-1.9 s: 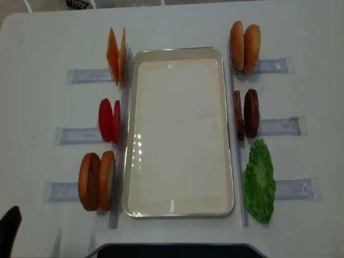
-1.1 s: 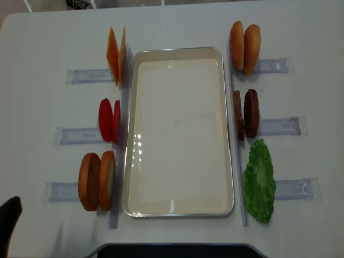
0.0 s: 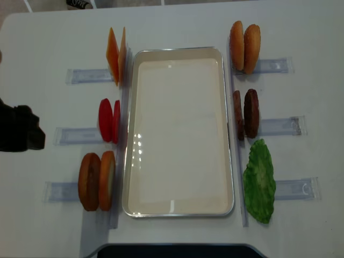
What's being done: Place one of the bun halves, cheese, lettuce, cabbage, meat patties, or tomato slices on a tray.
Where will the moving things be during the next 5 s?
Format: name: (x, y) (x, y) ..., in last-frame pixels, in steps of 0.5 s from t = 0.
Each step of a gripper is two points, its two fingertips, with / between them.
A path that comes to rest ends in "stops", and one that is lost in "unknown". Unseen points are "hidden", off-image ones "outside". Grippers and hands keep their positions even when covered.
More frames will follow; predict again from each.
bun half with pale cut face: (107, 181) (107, 181) (107, 181) (107, 181) (107, 181) (107, 181) (107, 181) (106, 181) (104, 181) (102, 176) (107, 168)
black robot gripper: (42, 147)/(12, 149) (51, 144)/(20, 146) (71, 151)/(41, 152) (96, 162)/(67, 162) (110, 170)/(82, 169) (117, 172)/(89, 171) (118, 175)/(93, 173) (112, 180)/(93, 179) (105, 183)/(91, 181) (100, 178)/(87, 175) (105, 170)/(92, 168)

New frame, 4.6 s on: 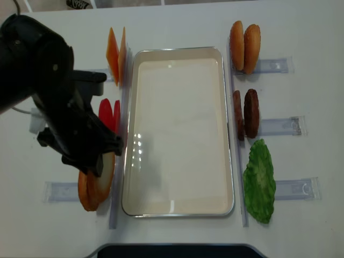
bun half with pale cut face: (101, 174) (110, 165) (123, 157) (150, 153) (170, 153) (181, 153) (185, 154) (184, 157) (181, 161) (178, 165) (177, 166)
black robot gripper: (99, 176)/(86, 173) (107, 168)/(94, 166) (120, 161)/(107, 161) (146, 159)/(135, 161) (166, 159)/(155, 162) (176, 159)/(166, 162) (180, 159)/(171, 162) (180, 161)/(168, 165) (179, 163)/(160, 169) (178, 166)/(153, 172) (166, 162)/(138, 165)

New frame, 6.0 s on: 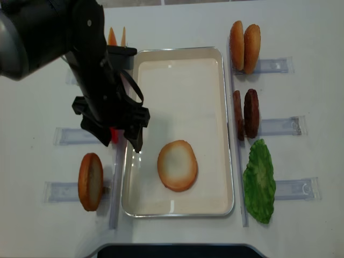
black robot gripper: (138, 152)/(107, 145) (110, 130)/(78, 128) (71, 104)/(37, 109) (50, 100)/(20, 104) (30, 97)/(4, 100) (21, 137)/(0, 141) (23, 189)/(0, 198) (34, 206)/(1, 214) (34, 209)/(2, 214) (32, 208)/(1, 211) (31, 207)/(0, 210)

